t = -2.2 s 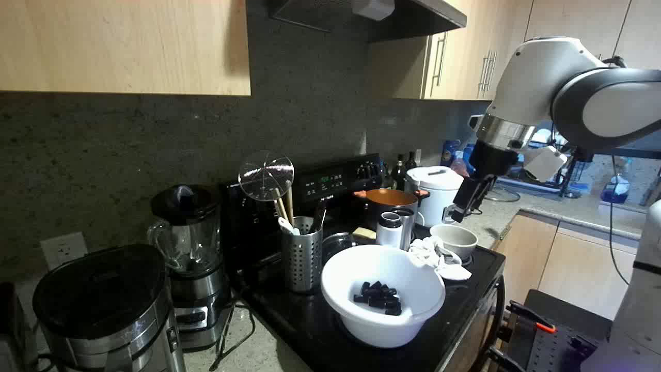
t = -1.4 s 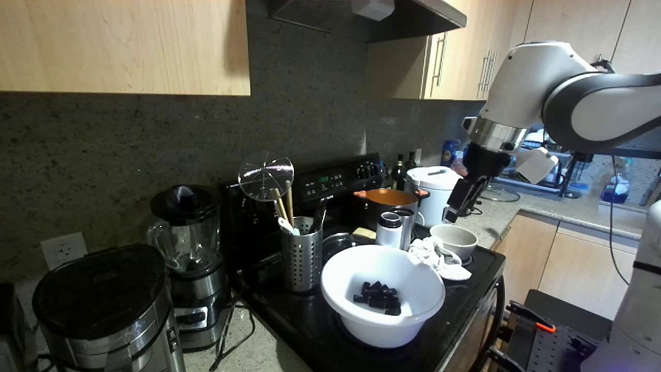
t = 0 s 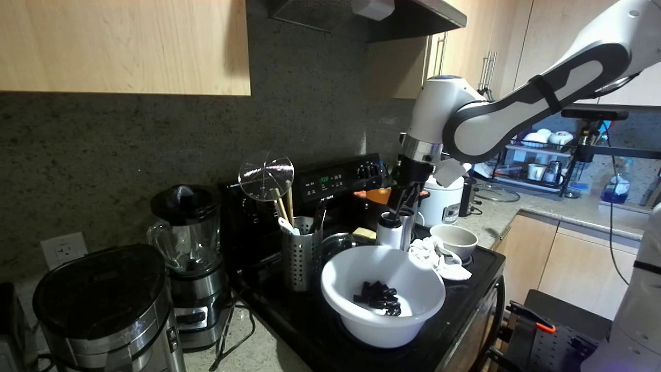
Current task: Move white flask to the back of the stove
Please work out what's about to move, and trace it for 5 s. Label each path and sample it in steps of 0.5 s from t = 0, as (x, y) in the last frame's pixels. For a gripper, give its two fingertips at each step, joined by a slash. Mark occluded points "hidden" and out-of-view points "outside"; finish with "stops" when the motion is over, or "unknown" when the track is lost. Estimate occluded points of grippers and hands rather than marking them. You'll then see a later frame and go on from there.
white flask with black lid: (388, 245) (388, 245) (388, 245) (388, 245) (388, 245) (388, 245) (388, 245) (390, 243) (385, 235) (370, 225) (350, 221)
gripper: (408, 206)/(393, 218) (387, 214)/(372, 226) (382, 211)/(367, 223) (386, 208)/(371, 221) (391, 213)/(376, 226) (391, 216)/(376, 230) (391, 225)/(381, 234) (388, 230)/(387, 232) (381, 220)/(379, 221) (366, 206)/(364, 207) (345, 199)/(343, 200)

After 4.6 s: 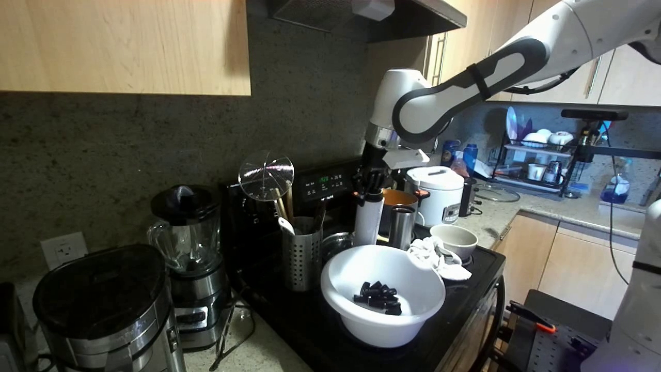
white flask with black lid: (367, 223) (345, 220) (332, 222) (320, 224) (316, 225) (312, 225) (310, 224) (315, 220) (314, 220) (311, 222) (308, 224)
gripper: (363, 203)/(360, 204) (340, 200)/(337, 200) (321, 200)/(318, 200) (314, 201)/(312, 201) (310, 204)/(307, 203) (308, 207)/(306, 206) (305, 202)/(302, 201) (308, 198)/(305, 198) (306, 202)/(303, 202) (302, 200)/(299, 200) (299, 206)/(296, 205)

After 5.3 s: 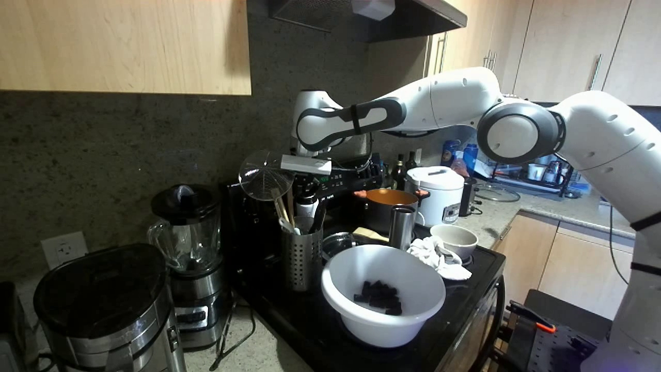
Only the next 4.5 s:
gripper: (299, 206)/(296, 205) (298, 210)/(295, 210) (301, 211)/(292, 210) (312, 207)/(289, 204) (311, 202)/(285, 197) (310, 186)/(283, 181) (323, 163)/(295, 160) (347, 149)/(321, 153) (371, 152)/(349, 160) (392, 166)/(374, 176)

